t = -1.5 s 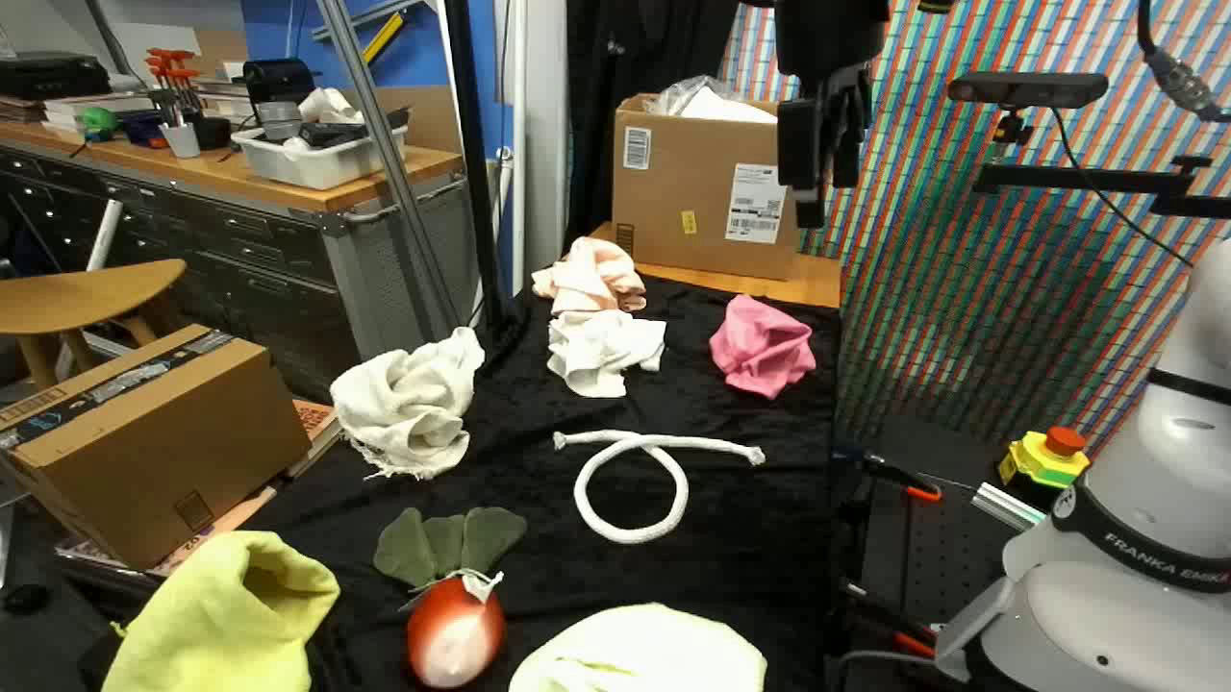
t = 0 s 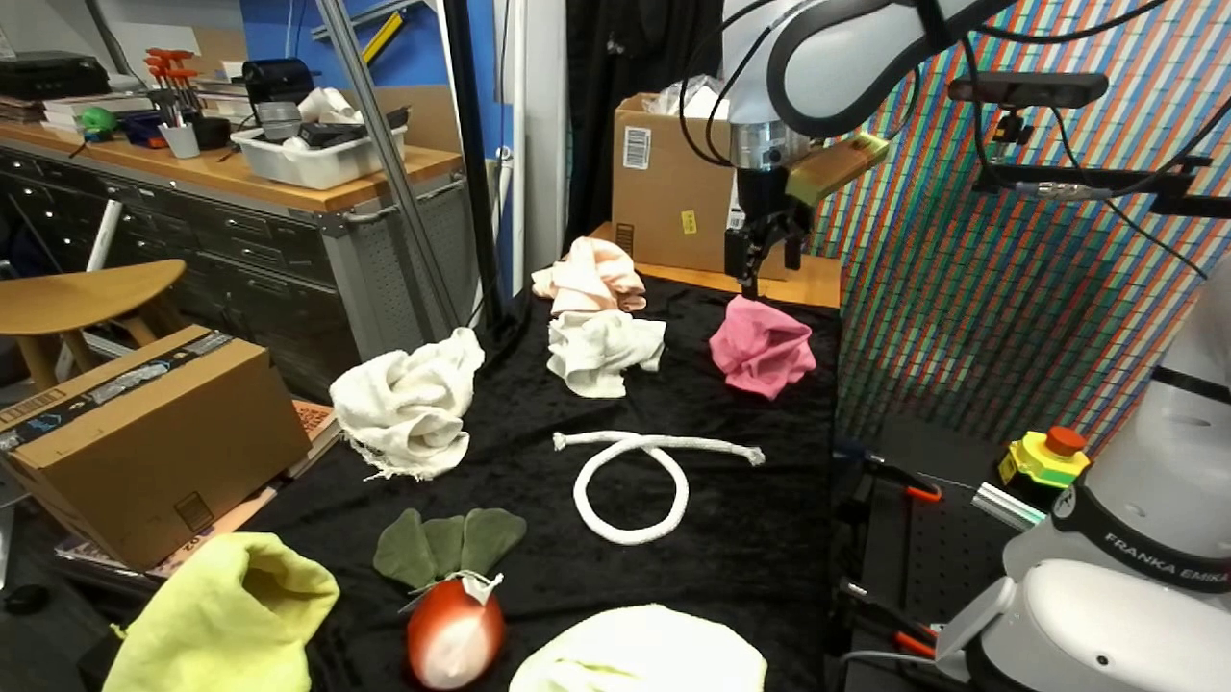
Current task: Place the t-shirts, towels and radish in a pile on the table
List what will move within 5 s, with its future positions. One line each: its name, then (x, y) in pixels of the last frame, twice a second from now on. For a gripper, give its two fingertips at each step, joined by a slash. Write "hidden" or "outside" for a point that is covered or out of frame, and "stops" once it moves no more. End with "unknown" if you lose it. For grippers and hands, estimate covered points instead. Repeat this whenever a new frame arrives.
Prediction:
pink cloth: (762, 346) (762, 348) (762, 351) (762, 353) (755, 346) (740, 326) (710, 310) (679, 369) (670, 453) (666, 470) (665, 471)
gripper: (790, 266)/(752, 295) (788, 301)/(749, 326) (791, 325)/(752, 349) (781, 337)/(758, 352) (762, 339)/(758, 342) (756, 300)/(752, 305) (728, 258)/(726, 263) (700, 300)/(700, 306) (683, 314)/(680, 348) (670, 256)/(650, 303) (647, 179)/(620, 212)

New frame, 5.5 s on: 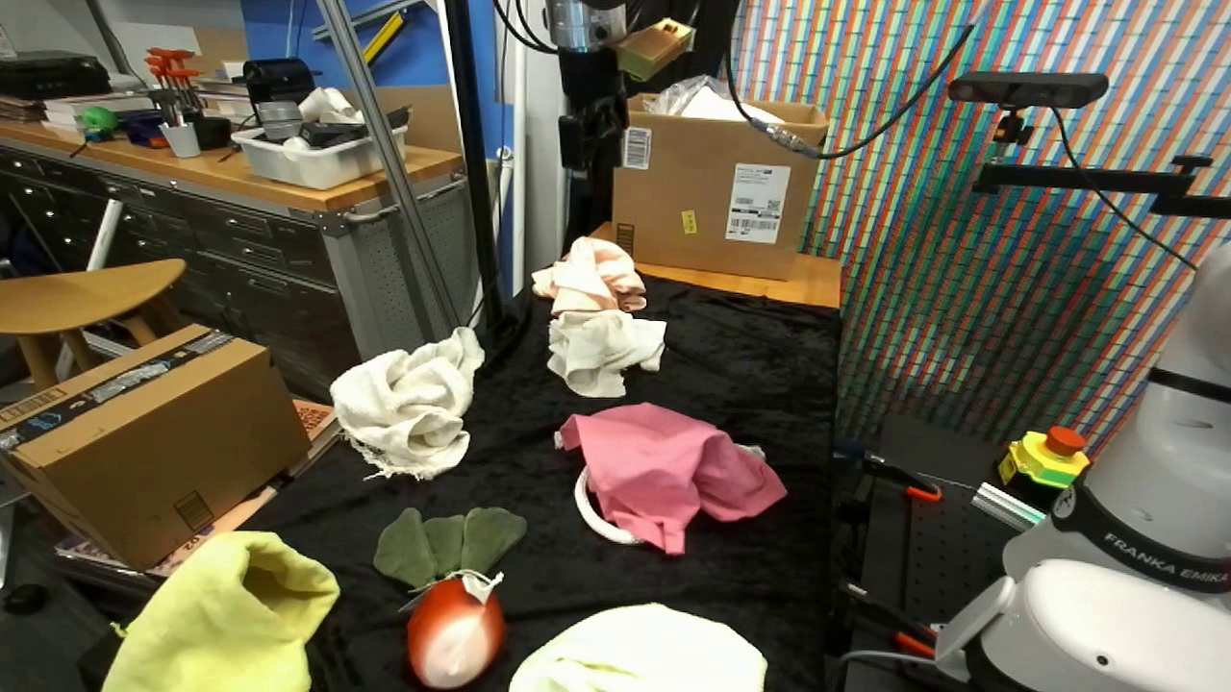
peach cloth: (591, 279) (591, 279) (591, 279) (591, 280) (591, 283) (591, 286) (591, 286) (589, 282) (603, 249) (625, 233) (649, 234)
gripper: (615, 165)/(589, 192) (601, 202)/(573, 225) (614, 226)/(584, 245) (620, 250)/(588, 269) (621, 273)/(587, 292) (624, 277)/(590, 295) (616, 285)/(599, 294) (608, 280)/(602, 284) (614, 237)/(608, 241) (653, 176)/(646, 179) (690, 164)/(686, 168)

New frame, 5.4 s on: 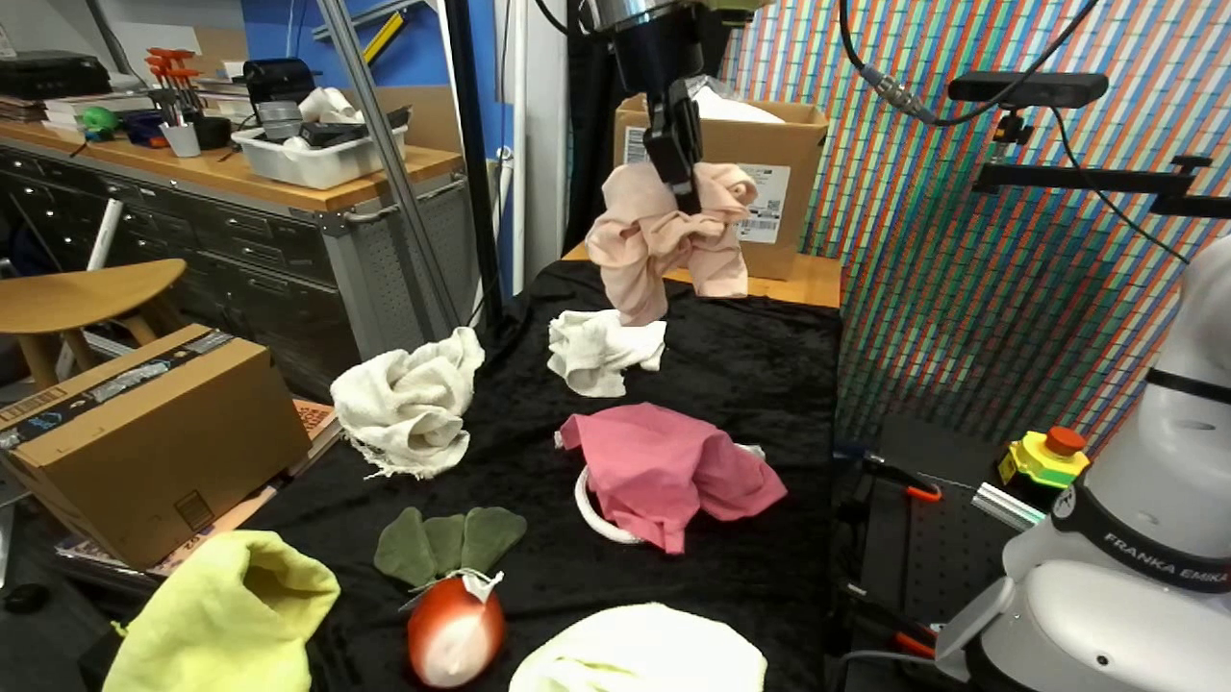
peach cloth: (669, 235) (684, 338) (693, 400) stops
gripper: (695, 205)/(692, 210) (686, 266)/(683, 273) (686, 250)/(676, 279) (632, 231)/(618, 270) (522, 261)/(493, 307) (465, 322)/(422, 370) (453, 362)/(402, 409) (441, 365)/(389, 409) (439, 368)/(388, 409) (445, 373)/(395, 411) (442, 385)/(419, 403)

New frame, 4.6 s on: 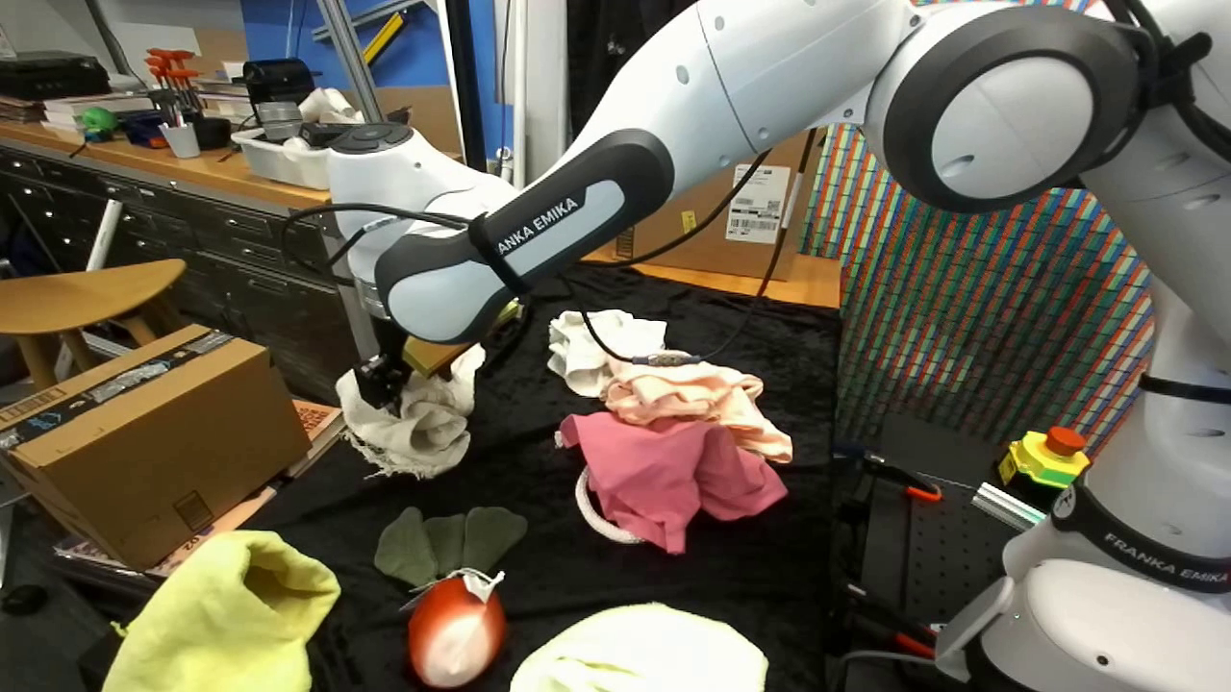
frayed off-white towel: (412, 413) (419, 412) (420, 401) (426, 367) (506, 303) (588, 278) (622, 338) (618, 375) (615, 392) stops
gripper: (445, 374)/(398, 410) (442, 387)/(425, 401) (437, 368)/(433, 372) (442, 284)/(438, 287) (515, 213)/(510, 216) (610, 178)/(606, 180) (650, 202)/(634, 213) (655, 206)/(620, 233) (575, 262)/(545, 308) (473, 326)/(452, 392) (375, 381)/(339, 456)

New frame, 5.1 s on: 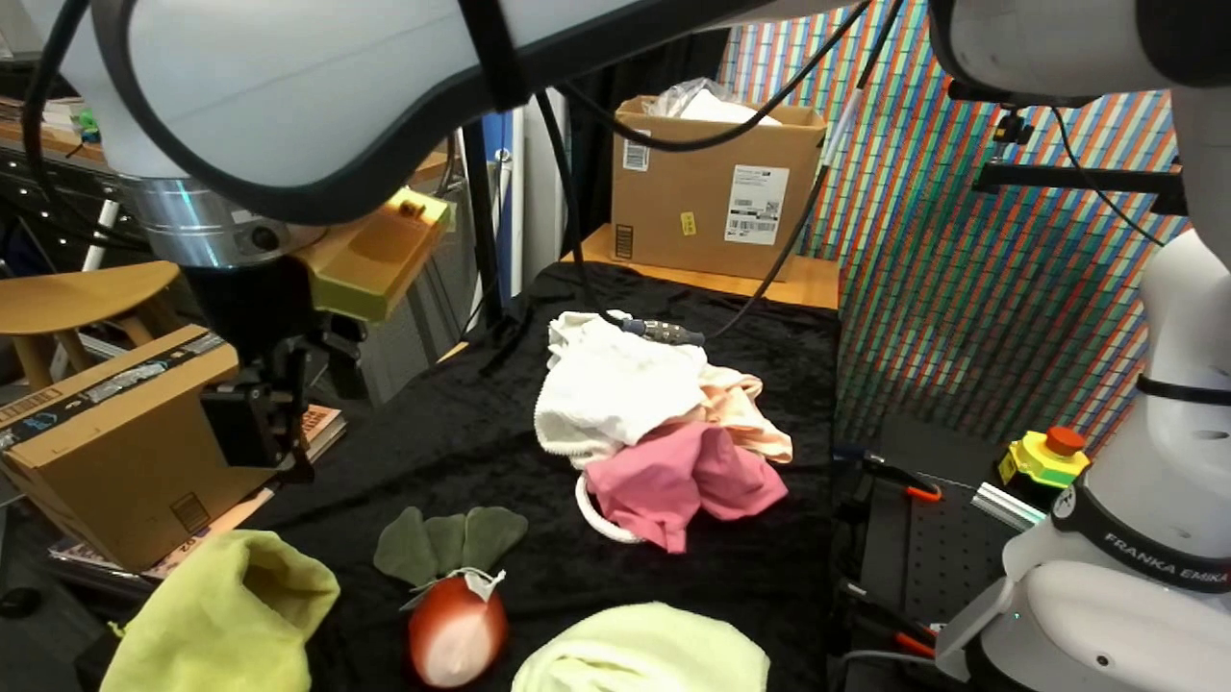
yellow towel: (221, 621) (221, 621) (221, 621) (221, 621) (221, 621) (221, 621) (222, 620) (227, 611) (222, 584) (210, 470) (317, 346)
gripper: (353, 394)/(306, 470) (331, 443)/(278, 526) (320, 525)/(270, 621) (259, 518)/(194, 618) (258, 508)/(196, 603) (265, 510)/(204, 601) (291, 522)/(239, 608) (292, 540)/(270, 577) (270, 525)/(266, 531) (238, 432)/(233, 438) (329, 280)/(324, 284)

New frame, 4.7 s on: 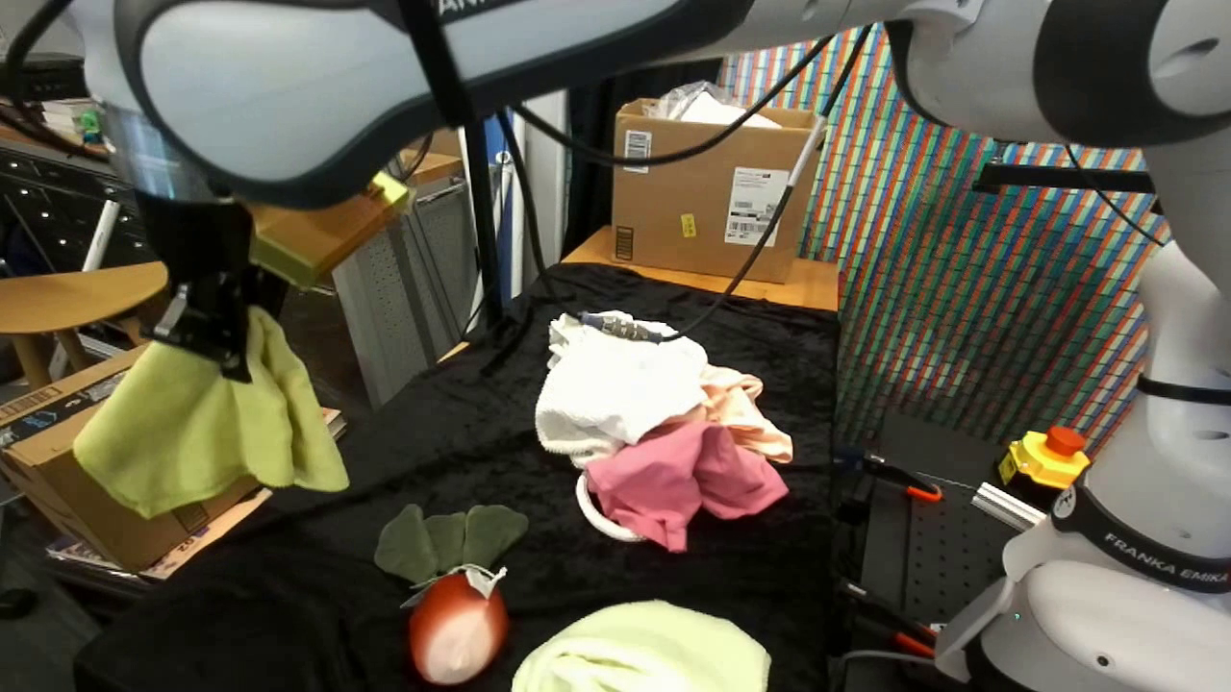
yellow towel: (212, 415) (370, 311) (465, 314) (556, 325) (646, 336) (648, 337) (650, 340) (648, 338) (648, 338) hidden hidden
gripper: (247, 371)/(242, 375) (390, 265)/(386, 268) (557, 260)/(554, 263) (639, 284)/(635, 288) (667, 278)/(642, 303) (685, 256)/(643, 292) (737, 255)/(699, 298) (761, 342)/(737, 394) (748, 429)/(739, 499) (712, 507)/(708, 598) (635, 571)/(600, 671)

